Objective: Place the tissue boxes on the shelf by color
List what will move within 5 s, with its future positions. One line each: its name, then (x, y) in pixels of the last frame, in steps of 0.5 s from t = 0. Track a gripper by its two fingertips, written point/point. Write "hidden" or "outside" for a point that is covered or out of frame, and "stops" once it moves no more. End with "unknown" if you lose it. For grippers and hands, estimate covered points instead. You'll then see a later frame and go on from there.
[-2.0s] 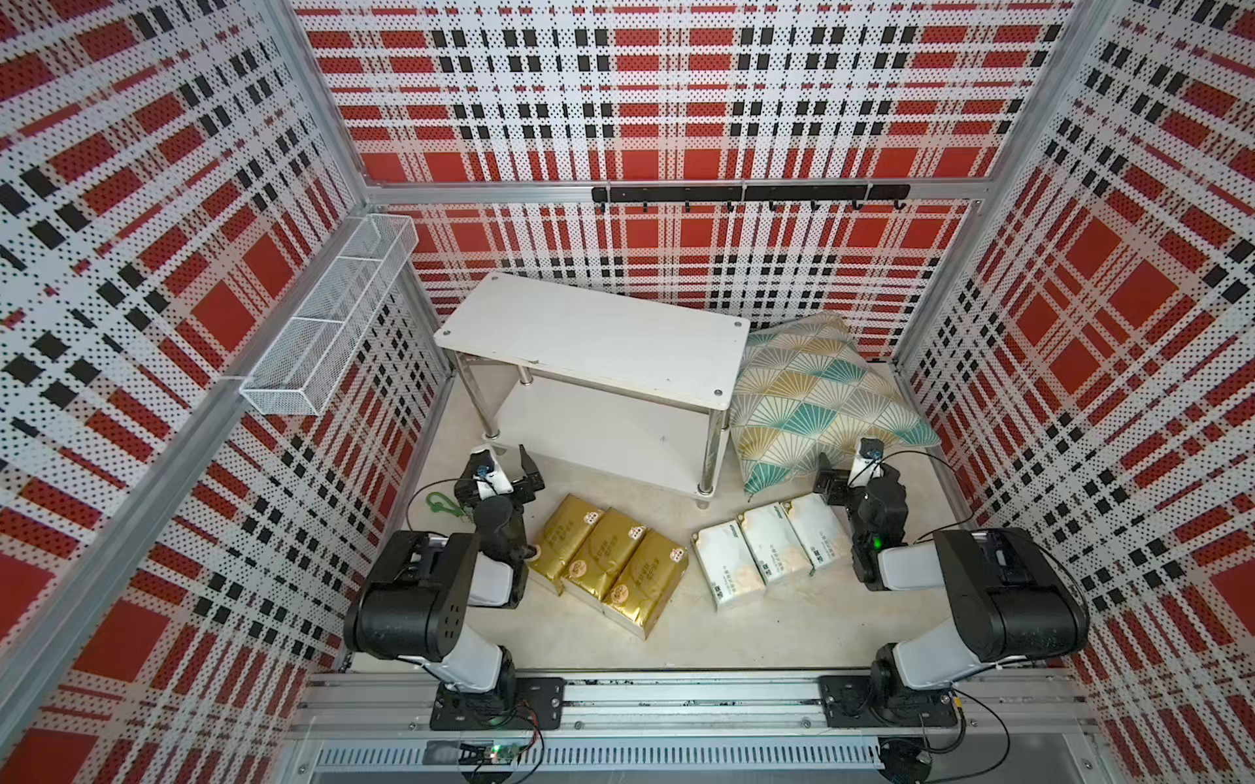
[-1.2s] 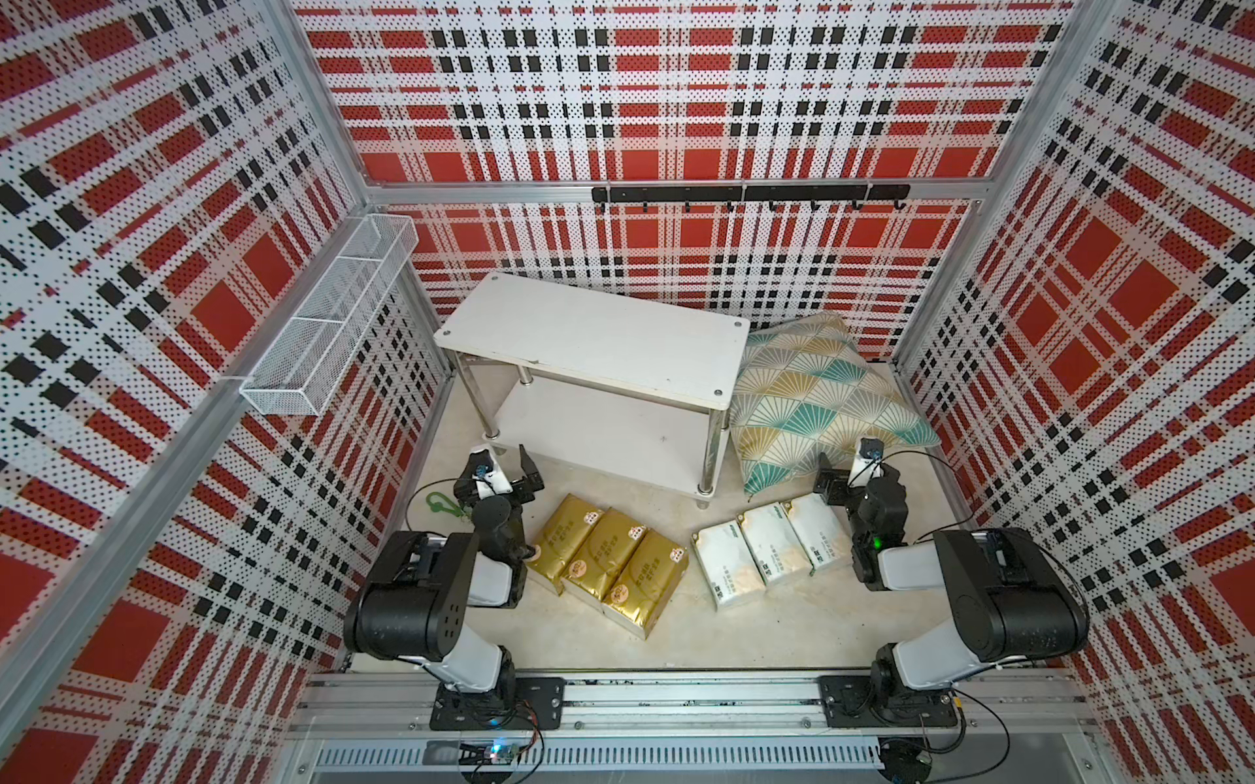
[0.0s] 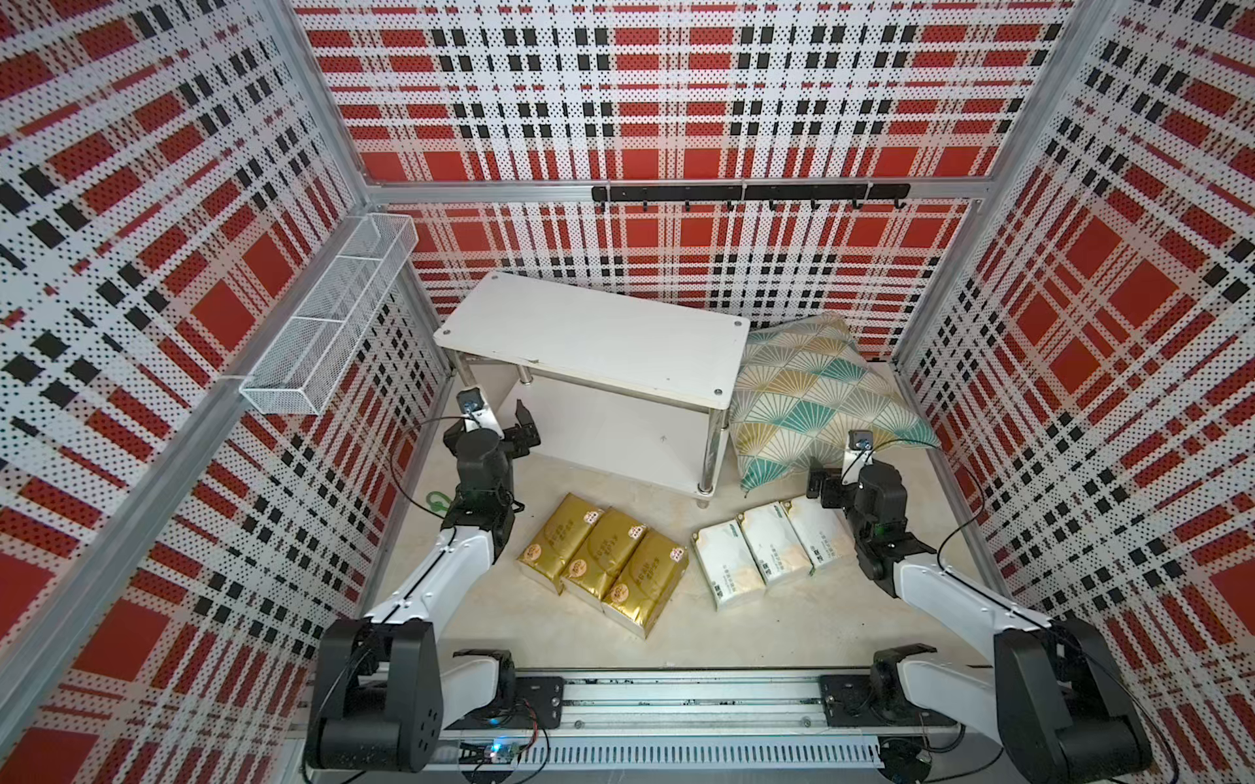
robot's left gripper: (468, 418)/(520, 405) (496, 429)/(548, 423) (540, 459)/(590, 464) (553, 468)/(600, 483) (556, 482)/(603, 498) (553, 505)/(605, 502) (532, 537)/(585, 533) (533, 544)/(586, 543) stops
robot's right gripper: (813, 460)/(865, 460) (801, 467)/(854, 468) (804, 481)/(857, 485) (796, 479)/(848, 481) (788, 480)/(840, 480) (784, 479)/(837, 477) (790, 491)/(842, 493) stops

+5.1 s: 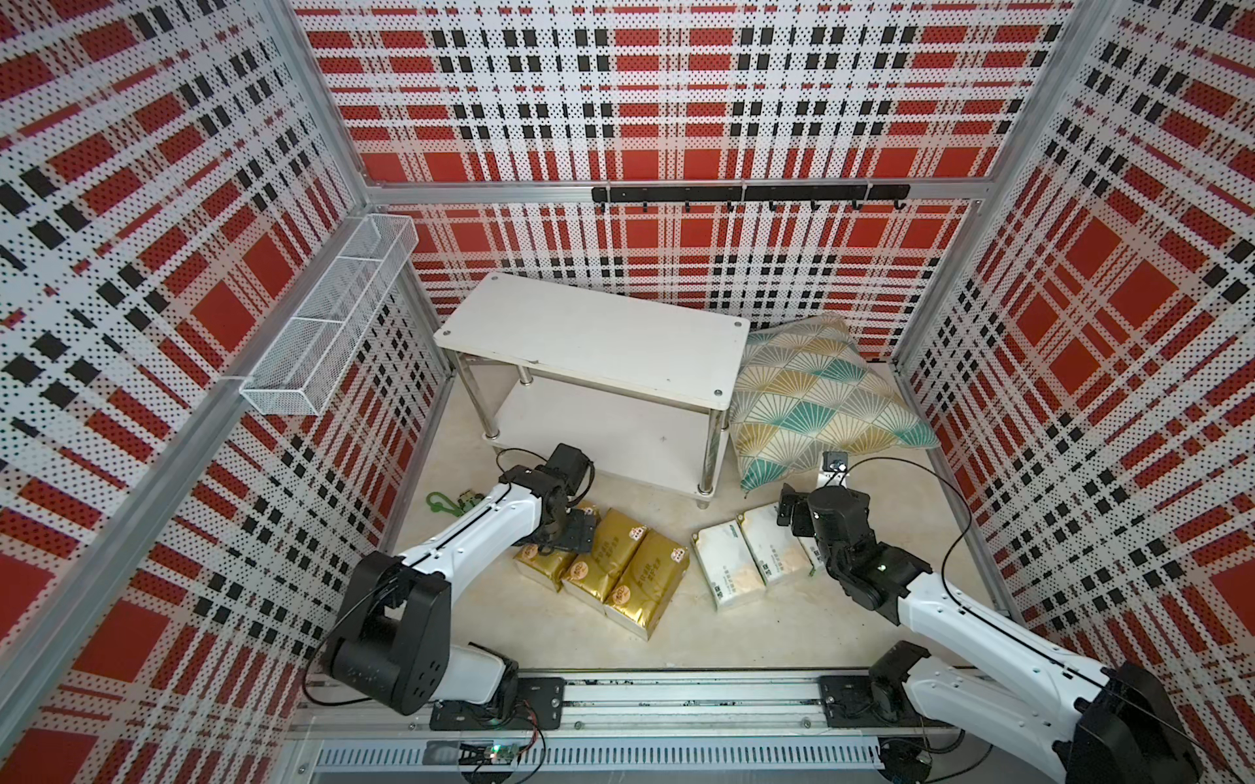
gold tissue pack: (557, 539) (556, 536) (554, 533) (547, 532) (530, 533) (532, 533) (533, 533) (532, 532) (531, 520) (531, 502) (543, 482)
robot's left gripper: (533, 539)/(584, 545) (534, 533)/(585, 537) (528, 530)/(577, 529) (519, 531)/(568, 524) (508, 534)/(557, 521) (506, 542)/(557, 532) (513, 544)/(560, 536) (516, 543)/(556, 537) (510, 532)/(551, 527) (511, 512)/(552, 508) (522, 494)/(562, 494)

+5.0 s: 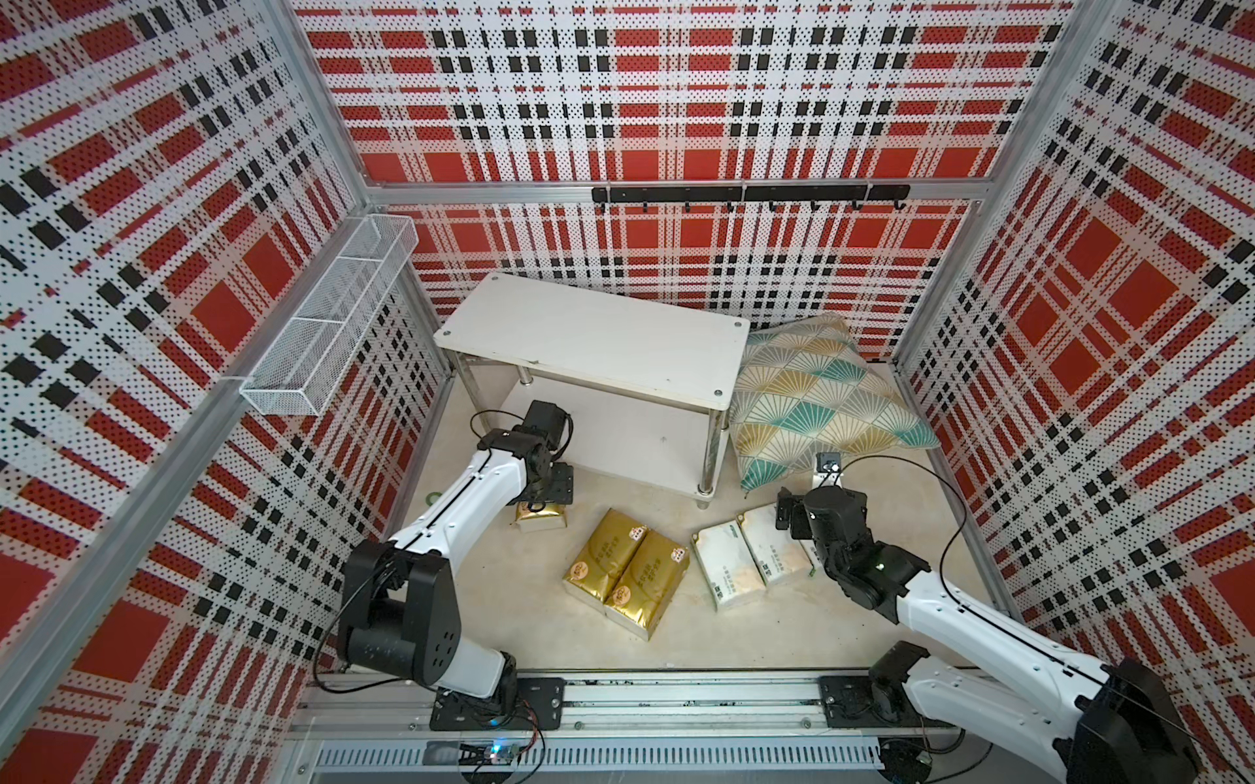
gold tissue pack: (543, 482) (549, 462) (549, 454) (551, 445) (551, 439) (543, 470) (528, 497) (507, 503) stops
robot's left gripper: (522, 494)/(562, 494) (534, 474)/(573, 477) (529, 463)/(567, 468) (533, 451)/(570, 456) (532, 444)/(568, 449) (523, 481)/(562, 481) (516, 503)/(555, 502) (489, 513)/(528, 502) (488, 513)/(532, 499) (483, 515)/(531, 496) (487, 524)/(534, 501)
robot's right gripper: (782, 490)/(836, 491) (781, 483)/(836, 482) (783, 485)/(837, 484) (776, 487)/(830, 484) (775, 487)/(829, 484) (769, 489)/(822, 484) (755, 489)/(807, 480) stops

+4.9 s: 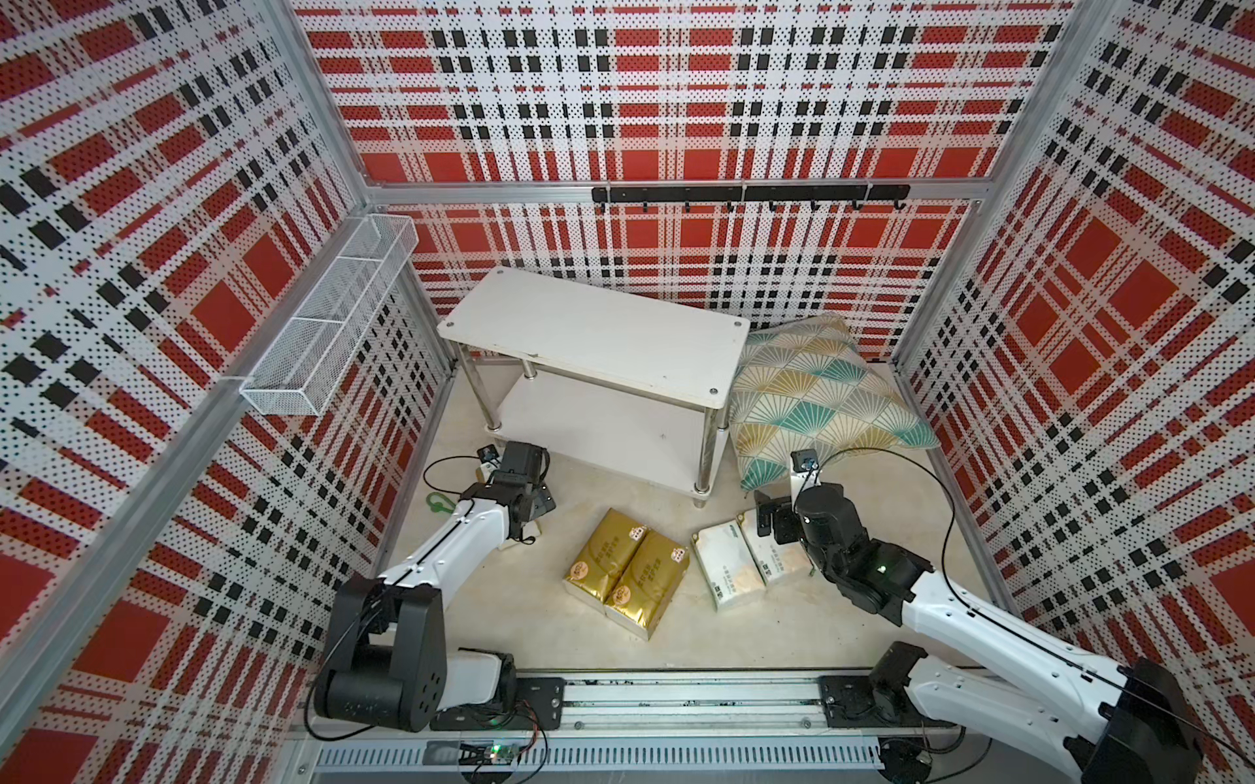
gold tissue pack: (506, 502) (506, 502) (506, 502) (506, 502) (506, 502) (506, 502) (506, 502) (505, 502) (515, 487) (528, 453) (542, 425)
robot's left gripper: (487, 521)/(534, 498) (490, 527)/(537, 504) (494, 539)/(540, 513) (494, 540)/(540, 513) (497, 541)/(542, 516) (496, 540)/(541, 512) (497, 537)/(536, 512) (503, 533)/(535, 514) (505, 525)/(538, 507) (523, 486)/(557, 474) (530, 452)/(564, 450)
robot's right gripper: (756, 494)/(808, 484) (746, 499)/(799, 487) (737, 507)/(790, 494) stops

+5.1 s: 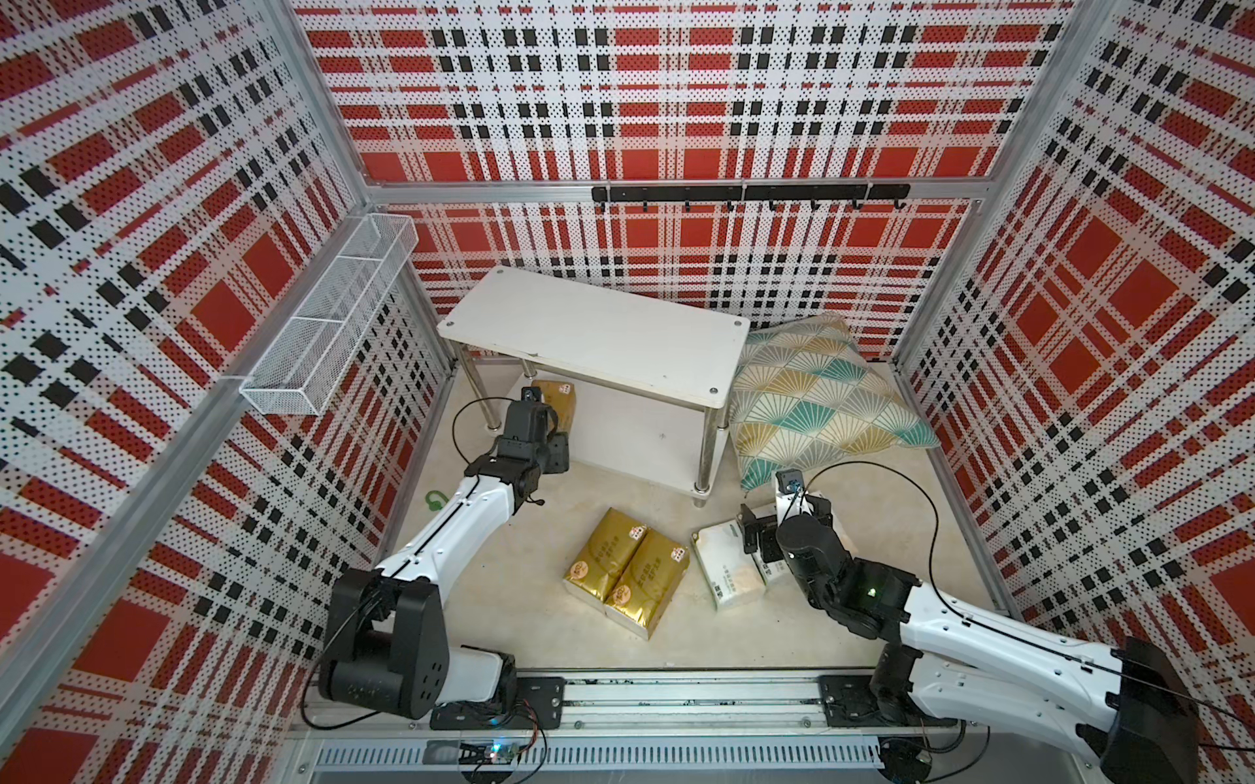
robot's left gripper: (525, 446)/(560, 445) (519, 435)/(552, 438) (517, 433)/(548, 437) (520, 421)/(550, 427) (523, 414)/(552, 419) (523, 419)/(552, 424) (520, 420)/(551, 424) (518, 420)/(555, 424) (518, 421)/(556, 425) (513, 420)/(557, 425) (509, 425)/(554, 429)

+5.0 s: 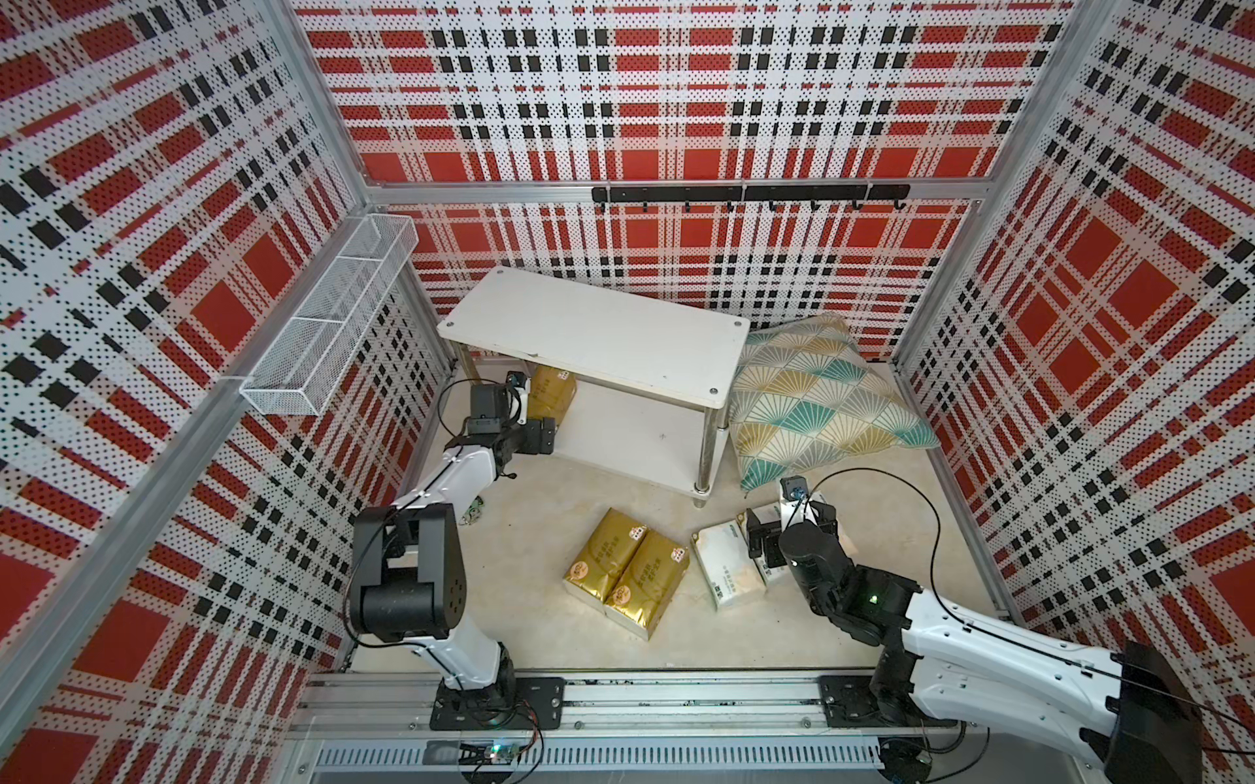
gold tissue pack: (604, 557) (604, 557) (604, 557) (604, 557) (604, 557) (601, 556) (589, 555) (568, 552) (541, 543) (527, 517) (522, 512)
robot's left gripper: (509, 425)/(554, 429) (496, 435)/(545, 434) (536, 468)/(586, 460) (588, 514)/(640, 509) (583, 547)/(636, 547) (578, 551)/(630, 557) (562, 549)/(614, 544) (545, 547)/(591, 531) (516, 539)/(558, 518) (499, 513)/(541, 493) (493, 501)/(540, 482)

